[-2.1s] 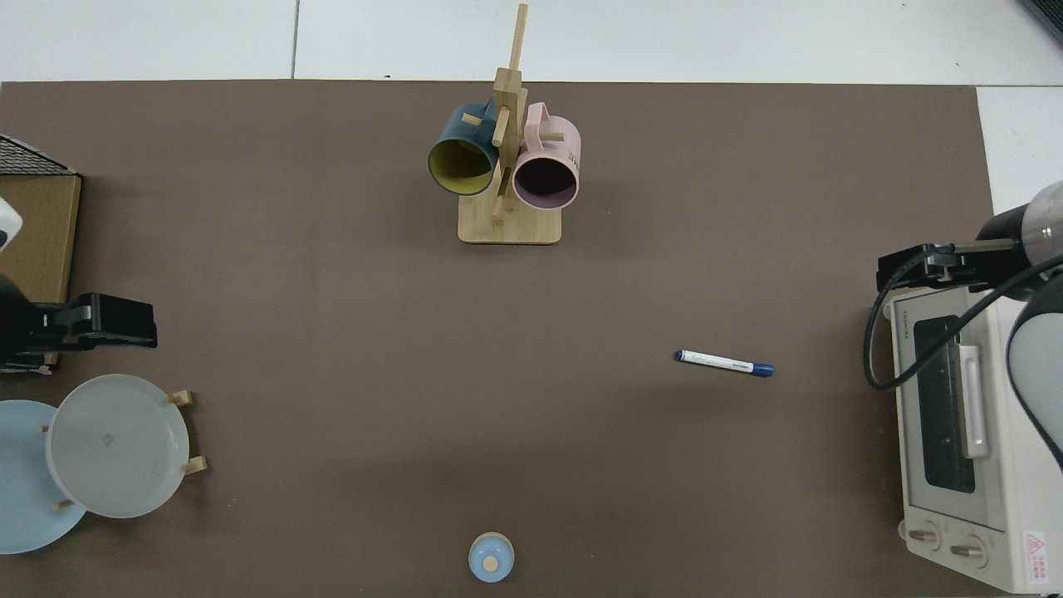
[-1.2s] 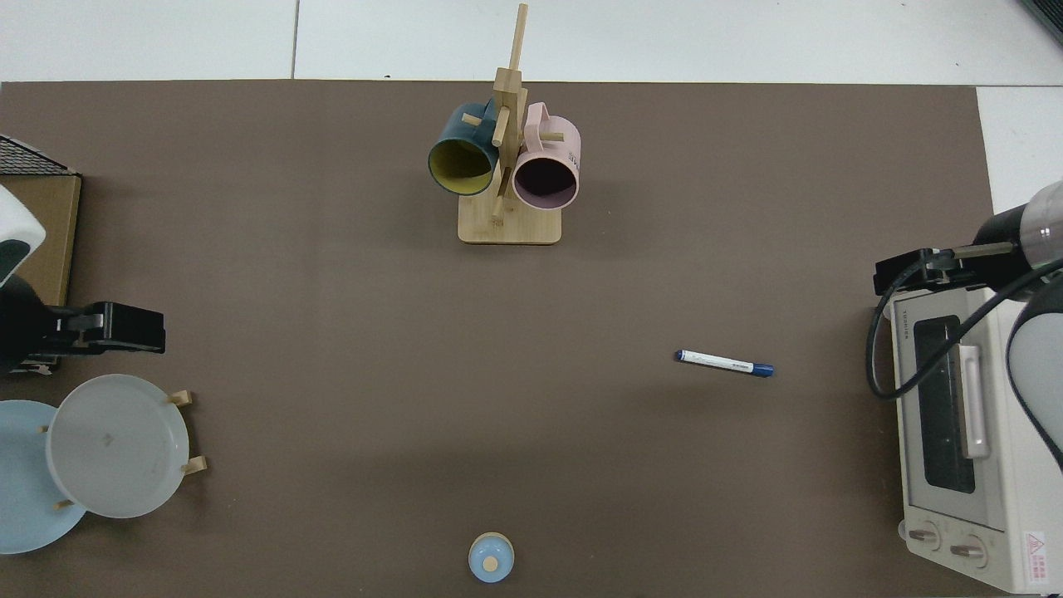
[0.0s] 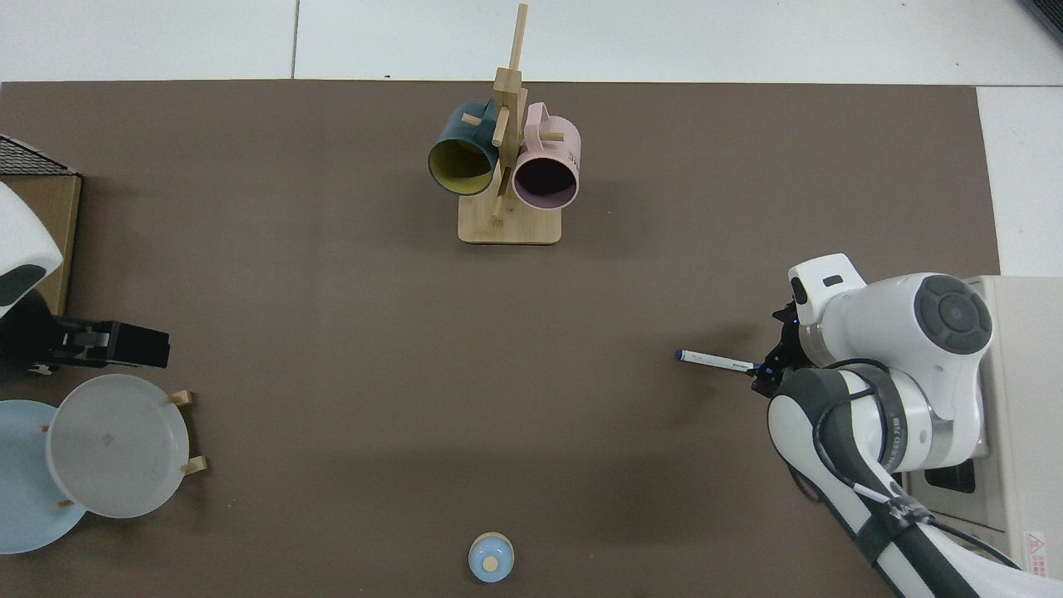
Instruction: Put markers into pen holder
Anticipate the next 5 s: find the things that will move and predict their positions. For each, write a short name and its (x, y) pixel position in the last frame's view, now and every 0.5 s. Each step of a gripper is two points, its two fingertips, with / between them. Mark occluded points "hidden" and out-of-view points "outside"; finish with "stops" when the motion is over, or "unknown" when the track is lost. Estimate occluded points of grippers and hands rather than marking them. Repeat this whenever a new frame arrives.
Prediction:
white marker with blue cap: (724, 362) (724, 362) (724, 362) (723, 355) (695, 318) (624, 287) (581, 287) (576, 291) (534, 319) (458, 364) (414, 369)
robot's left gripper: (158, 357)/(57, 352) (160, 366)/(62, 350) (191, 378)/(106, 347) (208, 387)/(136, 342) (203, 414)/(132, 368) (166, 402)/(86, 357) (212, 370)/(132, 403) (283, 339)/(228, 415) (318, 337)/(267, 417) (343, 340)/(288, 414) (363, 349)/(297, 404)
robot's right gripper: (775, 324)/(751, 377) (764, 335)/(742, 385) (760, 348)/(744, 386) (749, 361)/(745, 370) (723, 327)/(719, 337) (646, 286)/(642, 298) (614, 286)/(613, 299) (590, 303)/(589, 319) (517, 355)/(516, 370) (487, 376)/(485, 392) (460, 367)/(457, 383)

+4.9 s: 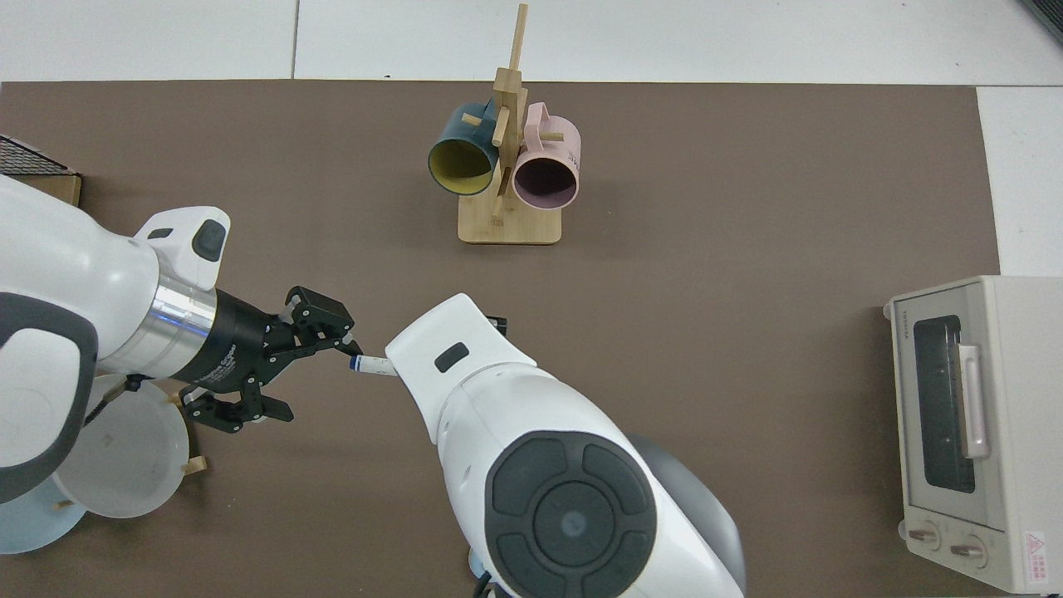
white marker with blue cap: (420, 372) (395, 360) (392, 359) (392, 359) (392, 359) (392, 359) (392, 359) (390, 359) (385, 357) (328, 349) (167, 337)
robot's left gripper: (359, 353)/(293, 410) (334, 327)/(273, 381) (249, 326)/(190, 338) (223, 368)/(181, 303) (270, 357)/(245, 272) (342, 386)/(336, 294) (367, 382)/(366, 333) (364, 368)/(364, 349) (358, 368)/(358, 349) (278, 362)/(277, 344) (45, 357)/(41, 339)
robot's right gripper: (464, 371)/(462, 387) (443, 363)/(441, 379) (441, 361)/(438, 377) (441, 360)/(439, 377) (442, 360)/(439, 377) (442, 360)/(439, 376) (442, 360)/(439, 376) (440, 361)/(437, 377) (441, 349)/(435, 383) (456, 319)/(439, 406) (599, 237)/(564, 316)

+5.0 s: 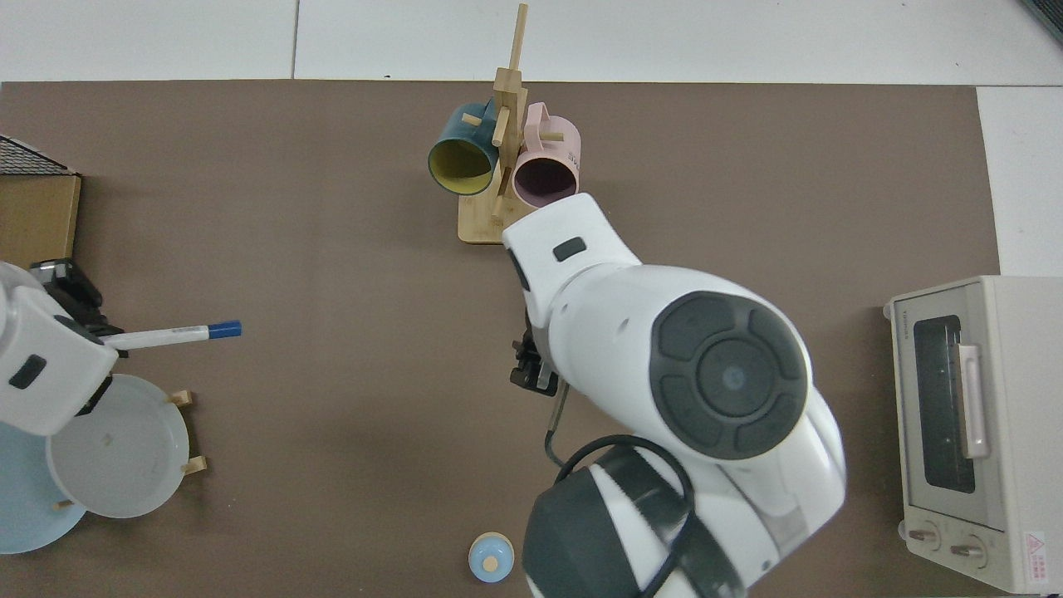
white marker with blue cap: (168, 337) (9, 336) hidden hidden hidden hidden hidden hidden hidden hidden hidden
robot's left gripper: (46, 357)/(42, 339) outside outside outside outside outside outside outside outside outside (101, 320)/(25, 279)
robot's right gripper: (598, 238)/(563, 316) (771, 183)/(710, 245) (918, 222)/(839, 254) (969, 265)/(886, 262) (976, 271)/(894, 256) (979, 271)/(897, 256) (981, 271)/(899, 256) (985, 276)/(904, 260) (985, 277)/(904, 260) (998, 278)/(916, 261) (1028, 298)/(941, 286)

